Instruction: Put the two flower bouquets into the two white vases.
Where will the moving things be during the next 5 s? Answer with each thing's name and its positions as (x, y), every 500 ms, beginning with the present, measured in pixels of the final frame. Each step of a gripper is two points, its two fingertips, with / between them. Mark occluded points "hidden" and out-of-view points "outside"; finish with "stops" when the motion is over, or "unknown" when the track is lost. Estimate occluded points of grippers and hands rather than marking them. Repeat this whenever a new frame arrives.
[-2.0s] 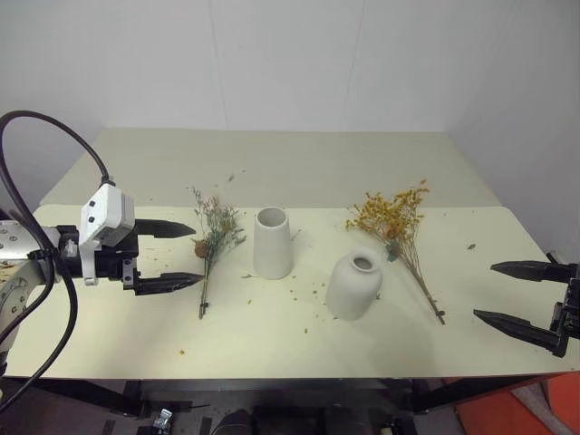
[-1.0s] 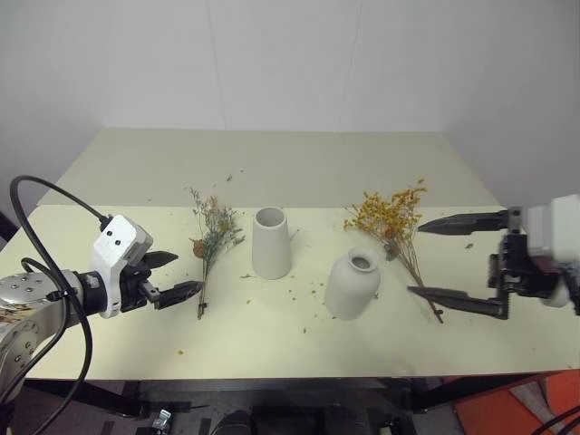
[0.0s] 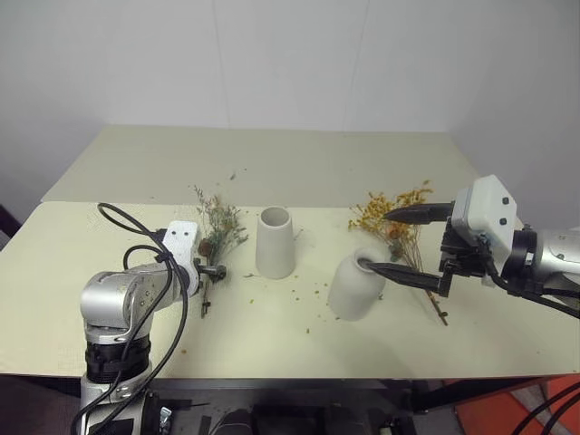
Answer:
green dried flower bouquet: (217, 239) (223, 241) (181, 163) (176, 49) (259, 65) (288, 83) (299, 118) (308, 139) (317, 161) (292, 177) (272, 178)
left gripper: (188, 270)/(221, 274) (205, 267)/(211, 269) (166, 192)/(172, 194) (184, 75)/(190, 77) (259, 113)/(264, 117) (285, 143)/(288, 148) (291, 178)/(294, 182) (295, 188)/(298, 195) (286, 184)/(289, 199) (269, 179)/(270, 203) (219, 181)/(219, 213)
right gripper: (382, 217)/(364, 264) (382, 220)/(366, 271) (381, 220)/(367, 272) (361, 200)/(342, 248) (347, 190)/(323, 234) (343, 185)/(317, 228) (343, 184)/(318, 228) (346, 184)/(319, 230) (346, 186)/(319, 231) (346, 188)/(320, 232) (390, 180)/(360, 222)

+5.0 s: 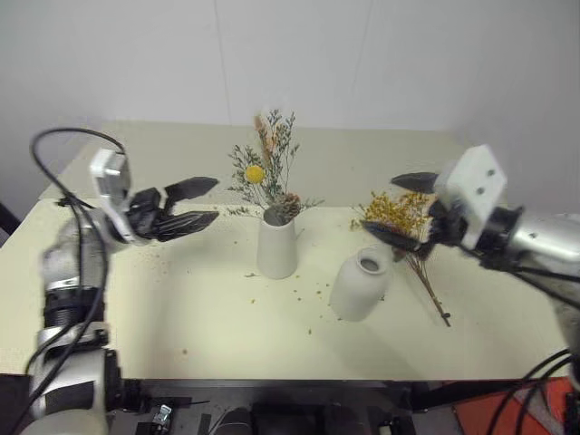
yellow dried flower bouquet: (404, 239) (406, 239) (408, 239) (407, 237) (407, 237) (407, 237) (443, 172) (505, 93) (494, 91) (462, 98) (446, 118)
left gripper: (219, 181)/(219, 213) (229, 198)/(228, 240) (259, 224)/(256, 271) (275, 241)/(272, 289) (274, 239)/(271, 287) (274, 238)/(272, 285) (272, 240)/(270, 288) (273, 239)/(271, 287) (275, 235)/(275, 280) (277, 233)/(278, 276) (279, 232)/(280, 276)
right gripper: (390, 180)/(360, 222) (426, 198)/(396, 229) (435, 224)/(408, 247) (445, 235)/(418, 252) (434, 250)/(411, 263) (419, 266)/(408, 271) (445, 218)/(437, 220) (467, 138)/(460, 137) (435, 143)/(429, 143) (390, 166)/(382, 167) (376, 188)/(369, 191)

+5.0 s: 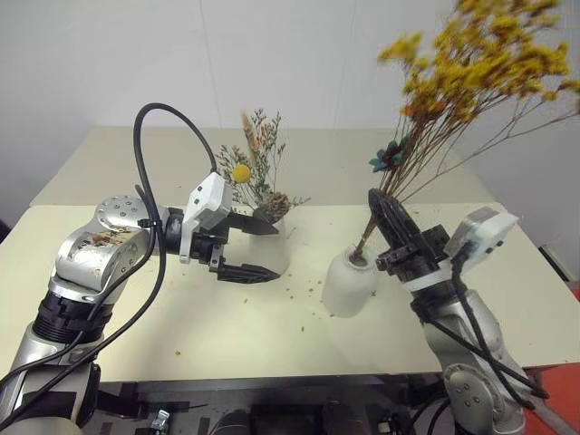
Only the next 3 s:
yellow dried flower bouquet: (446, 118) (412, 154) (386, 177) (378, 193) (389, 203) (368, 209) (367, 209)
left gripper: (279, 232)/(280, 276) (280, 231)/(282, 275) (281, 231)/(282, 275) (282, 230)/(283, 275) (282, 230)/(284, 275) (247, 228)/(249, 272) (196, 224)/(198, 269)
right gripper: (376, 188)/(369, 191) (376, 205)/(356, 213) (379, 211)/(344, 227) (396, 217)/(353, 241) (420, 231)/(377, 252) (469, 247)/(430, 278) (532, 251)/(499, 294)

